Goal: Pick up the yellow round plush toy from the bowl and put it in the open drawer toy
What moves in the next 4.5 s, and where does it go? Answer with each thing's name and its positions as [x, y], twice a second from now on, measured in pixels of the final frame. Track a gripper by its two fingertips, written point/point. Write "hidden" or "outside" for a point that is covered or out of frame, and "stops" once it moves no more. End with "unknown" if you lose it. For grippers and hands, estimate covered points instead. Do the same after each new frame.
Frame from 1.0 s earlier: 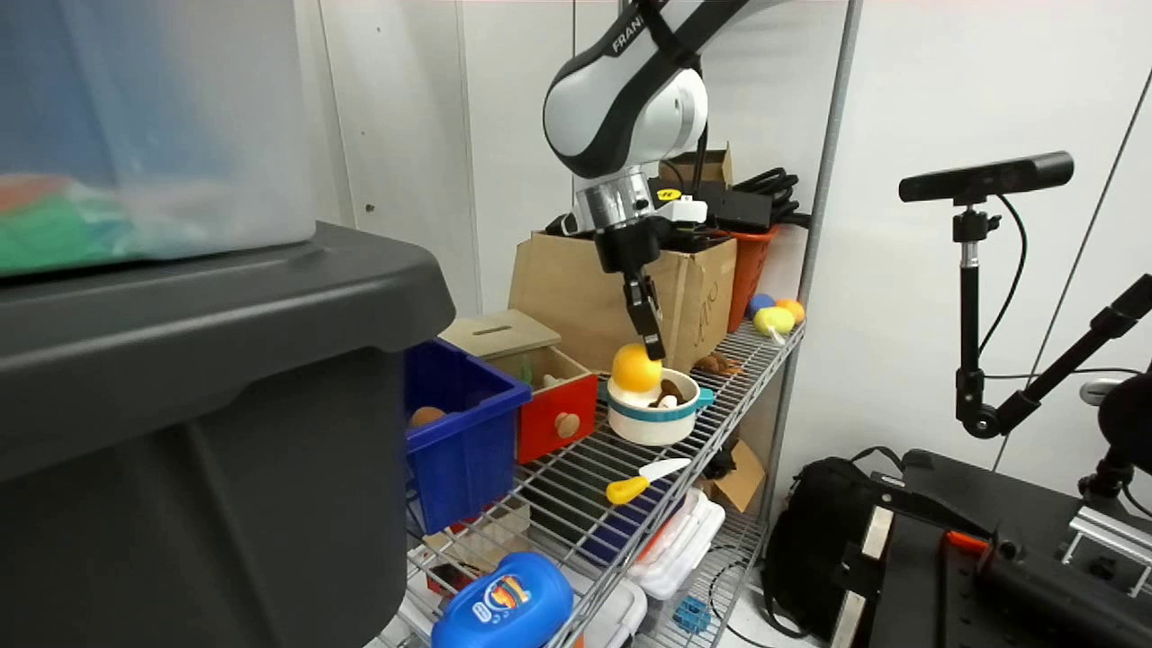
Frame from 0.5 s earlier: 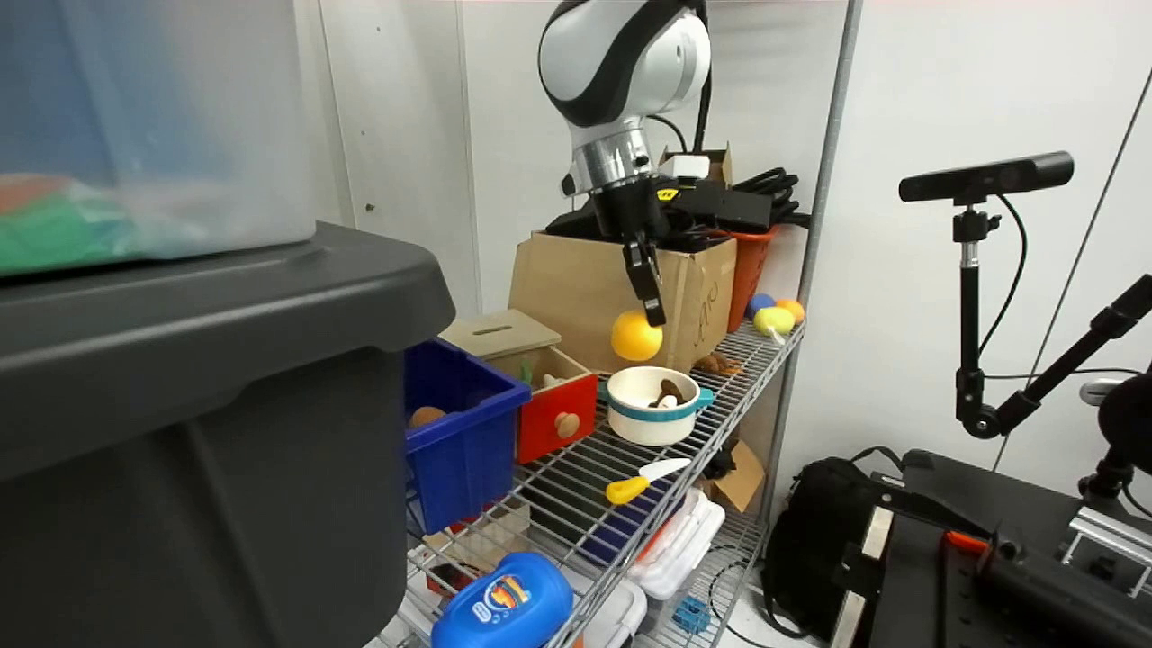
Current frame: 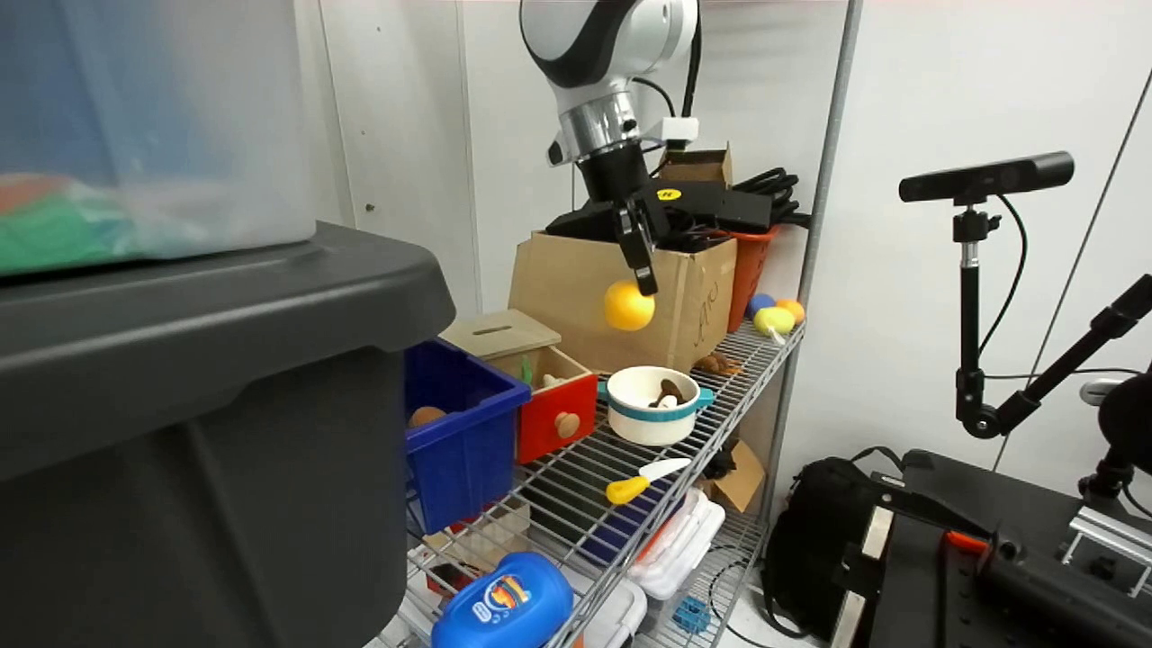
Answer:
yellow round plush toy: [628, 306] [601, 294] [582, 318] [563, 344] [547, 367] stops
gripper: [650, 292]/[650, 292] [623, 280]/[623, 281] [595, 293]/[595, 294] [586, 292]/[585, 299] [582, 277]/[580, 293] stops

